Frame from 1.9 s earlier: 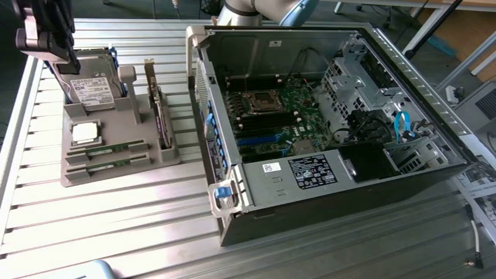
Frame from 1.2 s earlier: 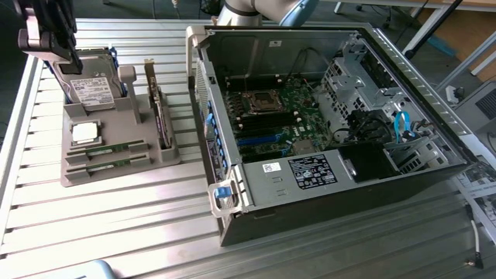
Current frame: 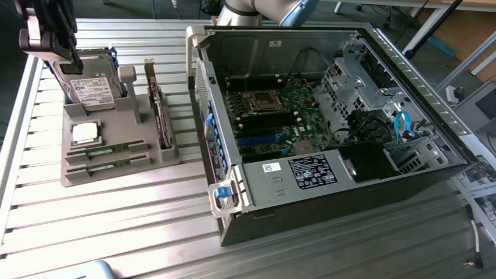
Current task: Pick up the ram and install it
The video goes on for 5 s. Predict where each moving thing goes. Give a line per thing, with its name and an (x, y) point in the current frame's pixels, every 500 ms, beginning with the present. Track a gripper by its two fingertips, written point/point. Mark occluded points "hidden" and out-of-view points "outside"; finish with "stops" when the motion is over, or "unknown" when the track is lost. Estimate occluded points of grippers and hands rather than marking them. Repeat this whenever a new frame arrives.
gripper: (76, 69)/(76, 69) (76, 69)/(76, 69) (76, 69)/(76, 69) (76, 69)/(76, 69) (76, 70)/(76, 70) (77, 71)/(77, 71) (78, 74)/(78, 74) (79, 76)/(79, 76) stops

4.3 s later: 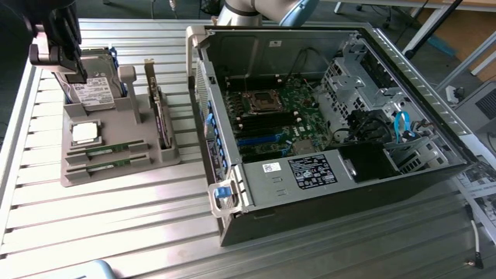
gripper: (80, 79)/(80, 79) (80, 79)/(80, 79) (80, 79)/(80, 79) (80, 78)/(80, 80) (81, 76)/(80, 82) (81, 76)/(80, 83) (82, 78)/(81, 85) (83, 80)/(82, 87) (83, 82)/(83, 89) (84, 84)/(84, 91) (86, 88)/(85, 94)

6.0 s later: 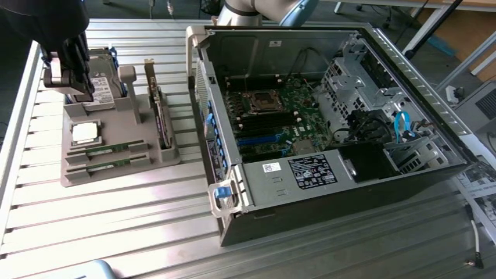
gripper: (88, 92)/(87, 99) (88, 92)/(87, 99) (87, 93)/(87, 100) (87, 95)/(87, 101) (87, 97)/(86, 103) (87, 98)/(86, 105) (87, 99)/(86, 106) (87, 99)/(87, 106) (88, 102)/(88, 109) (90, 105)/(89, 112) (91, 107)/(90, 114)

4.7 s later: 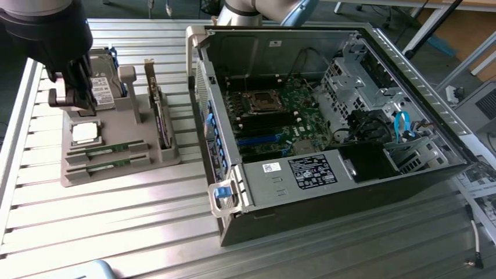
gripper: (90, 106)/(89, 113) (91, 108)/(90, 115) (92, 110)/(91, 117) (93, 112)/(92, 119) (94, 114)/(93, 121) (94, 116)/(94, 123) (95, 118)/(95, 125) (96, 120)/(95, 127) stops

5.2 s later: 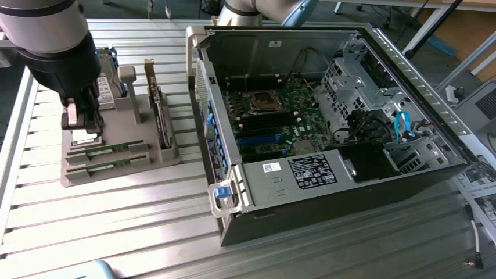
gripper: (96, 124)/(96, 130) (96, 126)/(96, 133) (96, 128)/(96, 135) (96, 132)/(95, 139) (96, 134)/(95, 141) (96, 134)/(95, 142) (96, 134)/(95, 142) (95, 134)/(95, 142) (96, 134)/(96, 141) (99, 134)/(99, 141) (102, 134)/(101, 141)

